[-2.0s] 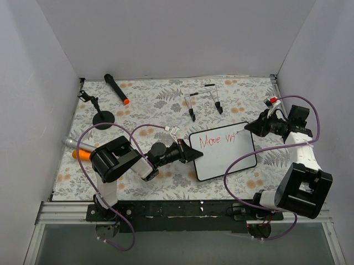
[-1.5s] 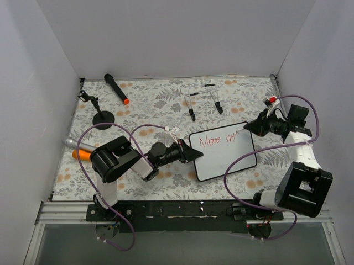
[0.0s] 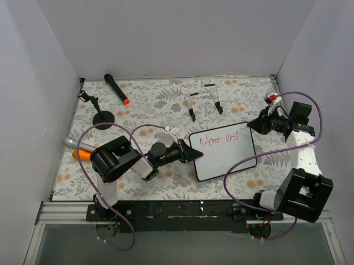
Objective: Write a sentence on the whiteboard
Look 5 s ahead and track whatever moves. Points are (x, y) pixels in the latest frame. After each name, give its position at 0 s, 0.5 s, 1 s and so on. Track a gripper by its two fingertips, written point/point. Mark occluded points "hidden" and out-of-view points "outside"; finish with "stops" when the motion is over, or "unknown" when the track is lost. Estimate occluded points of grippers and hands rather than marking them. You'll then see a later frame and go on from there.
red-ink marker: (249, 126) (249, 124) (248, 128) (247, 135) (248, 133) (250, 130) (251, 133) (252, 132) (245, 134) (235, 139) (229, 142)
robot's right gripper: (248, 123)/(249, 122) (248, 121)/(249, 121) (247, 125)/(248, 125) (245, 133)/(246, 133) (246, 129)/(247, 129) (249, 126)/(250, 126) (249, 131)/(250, 131) (252, 130)/(253, 130) (241, 131)/(242, 130) (229, 139)/(229, 138) (227, 140)/(228, 139)

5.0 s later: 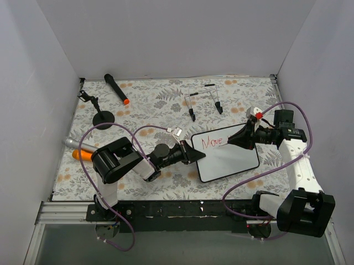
red-ink marker: (229, 142) (225, 147) (223, 153) (220, 150) (219, 150) (220, 152) (219, 155) (219, 154) stops
robot's right gripper: (227, 140)/(228, 139) (222, 145)/(223, 144) (221, 151)/(221, 149) (218, 148)/(218, 147) (216, 148)/(217, 147) (218, 151)/(218, 150) (217, 155)/(217, 154) (216, 154)/(216, 153) (217, 149)/(217, 148) (218, 153)/(218, 151) (217, 154)/(217, 152)

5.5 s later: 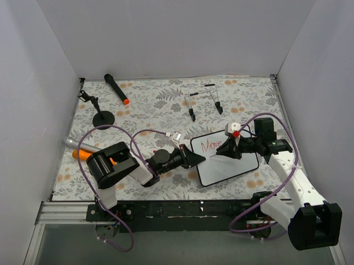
red-ink marker: (218, 153) (219, 155) (219, 157) (220, 163) (219, 156) (218, 152) stops
robot's right gripper: (216, 151)/(216, 150) (215, 151)/(215, 150) (216, 155)/(216, 154) (217, 163)/(217, 162) (216, 155)/(216, 154) (215, 150)/(215, 149) stops

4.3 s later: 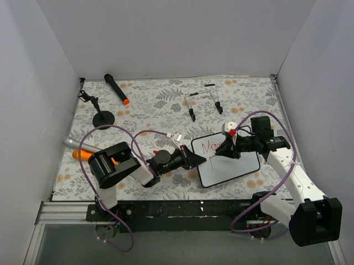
red-ink marker: (218, 153) (218, 151) (219, 151) (220, 153) (221, 156) (220, 155) (223, 151) stops
robot's right gripper: (215, 152)/(215, 151) (215, 150)/(216, 149) (216, 149)/(217, 147) (218, 151)/(218, 149) (218, 155)/(218, 154) (216, 156)/(216, 154) (221, 149)/(221, 148) (224, 152)/(224, 150) (222, 150)/(223, 148) stops

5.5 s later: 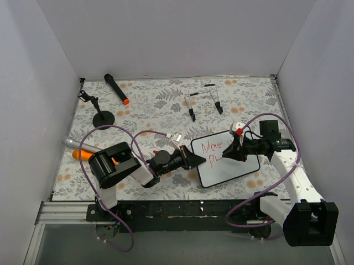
red-ink marker: (225, 155) (225, 152) (225, 149) (226, 149) (227, 151) (227, 153) (228, 151) (229, 147) (229, 147) (229, 148) (230, 150)
robot's right gripper: (222, 154)/(222, 153) (222, 153)/(223, 152) (223, 146)/(223, 145) (223, 146)/(223, 145) (224, 151)/(224, 149) (225, 152)/(225, 151) (226, 150)/(226, 149) (227, 145)/(228, 144) stops

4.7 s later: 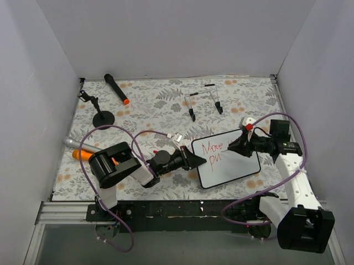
red-ink marker: (230, 149) (230, 151) (230, 154) (230, 155) (231, 152) (231, 149) (233, 151) (233, 151) (233, 150) (232, 151) (233, 158)
robot's right gripper: (228, 146)/(228, 145) (228, 147)/(228, 146) (228, 152)/(228, 151) (228, 154)/(228, 153) (228, 148)/(229, 147) (229, 147)/(230, 146) (231, 150)/(231, 149) (230, 150)/(231, 149) (230, 149)/(230, 148) (230, 150)/(230, 148) (230, 158)/(230, 157)

